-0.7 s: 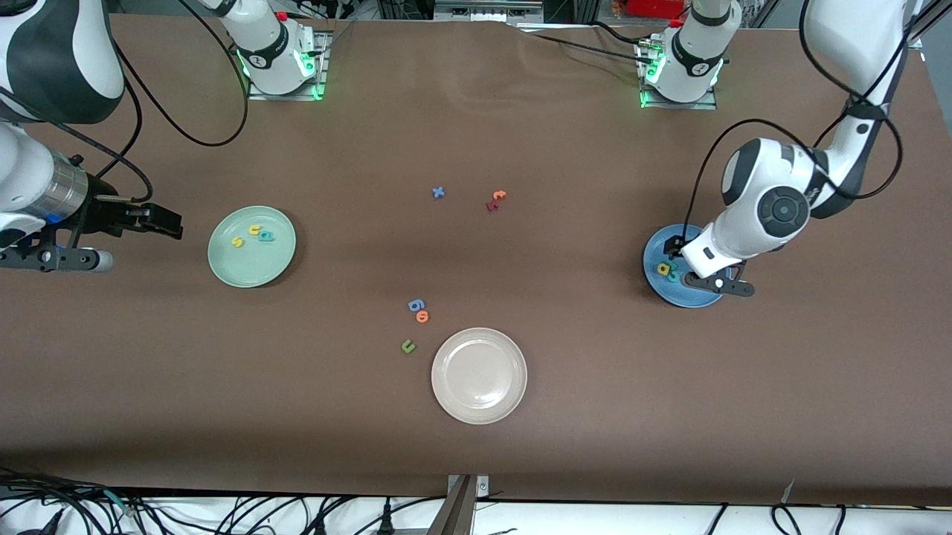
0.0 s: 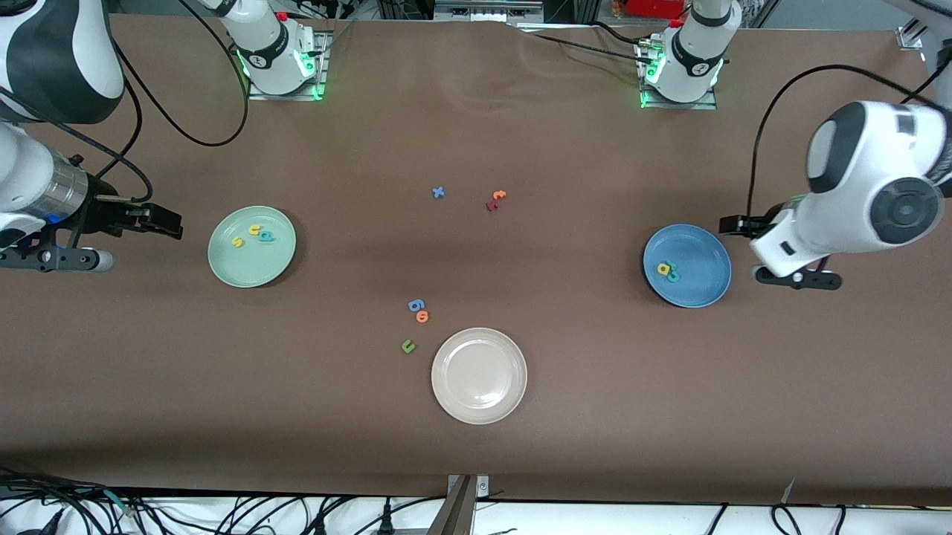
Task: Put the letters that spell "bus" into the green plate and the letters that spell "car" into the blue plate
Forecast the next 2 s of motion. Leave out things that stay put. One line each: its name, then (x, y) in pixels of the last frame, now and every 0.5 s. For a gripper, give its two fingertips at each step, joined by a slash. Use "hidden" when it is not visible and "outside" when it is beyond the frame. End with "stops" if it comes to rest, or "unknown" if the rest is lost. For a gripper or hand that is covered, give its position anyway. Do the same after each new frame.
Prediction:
robot's left gripper: (728, 228)/(776, 233) (769, 207)/(823, 208) (803, 179)/(861, 178) stops

